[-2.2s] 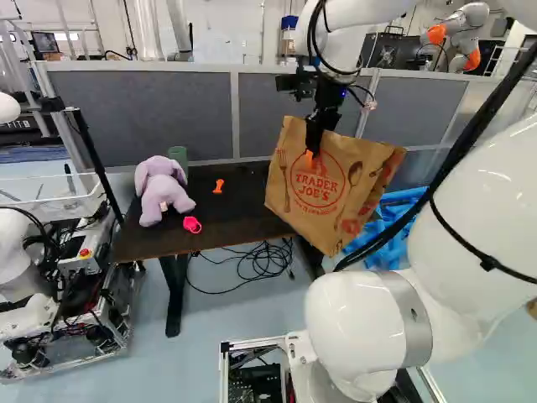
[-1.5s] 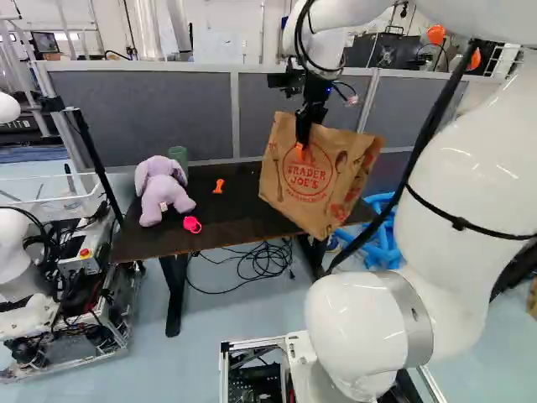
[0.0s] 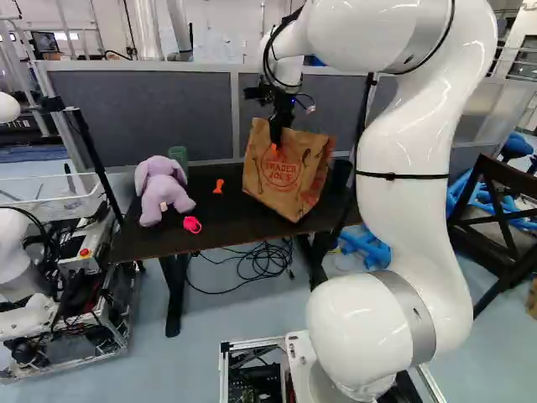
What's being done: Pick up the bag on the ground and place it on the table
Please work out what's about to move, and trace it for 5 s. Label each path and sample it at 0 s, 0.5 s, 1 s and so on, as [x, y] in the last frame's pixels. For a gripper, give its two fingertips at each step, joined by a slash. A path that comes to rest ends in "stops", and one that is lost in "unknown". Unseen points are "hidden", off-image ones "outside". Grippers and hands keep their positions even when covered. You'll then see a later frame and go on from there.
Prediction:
brown paper bag: [287, 169] [279, 172] stops
robot's right gripper: [275, 155]/[277, 155] [268, 159]/[269, 159] [265, 165]/[266, 164] [264, 166]/[268, 164] [257, 166]/[275, 158] [255, 163]/[277, 155] [256, 157]/[278, 149] [258, 151]/[281, 144] [260, 144]/[284, 139] [260, 135]/[285, 130] [260, 133]/[285, 128]

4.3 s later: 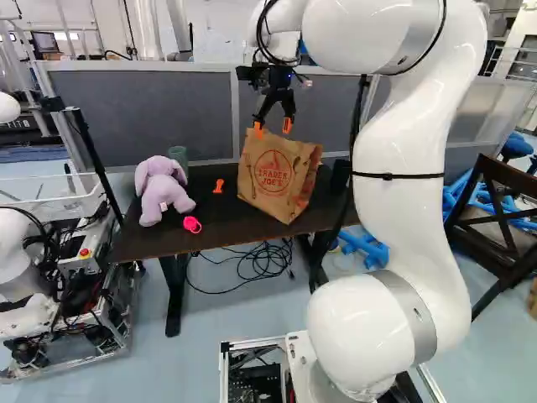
brown paper bag: [278, 176] [278, 176] [278, 176] [277, 172] [276, 166] [274, 158] [272, 151] [271, 148] stops

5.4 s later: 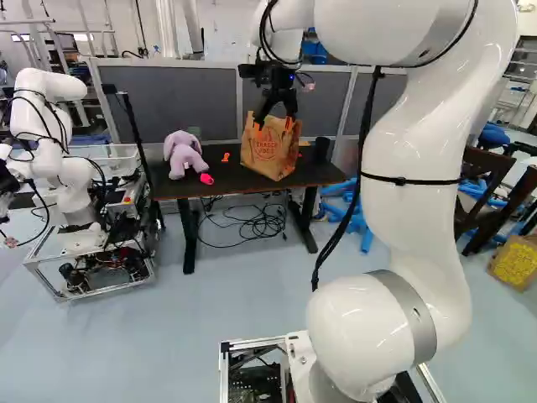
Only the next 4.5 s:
robot's right gripper: [260, 139]/[286, 132] [260, 145]/[287, 137] [262, 151]/[289, 142] [264, 158]/[293, 149] [267, 164]/[297, 156] [270, 170]/[302, 163] [273, 174]/[307, 170] [275, 177]/[310, 174] [277, 180]/[313, 178] [278, 181]/[314, 179]

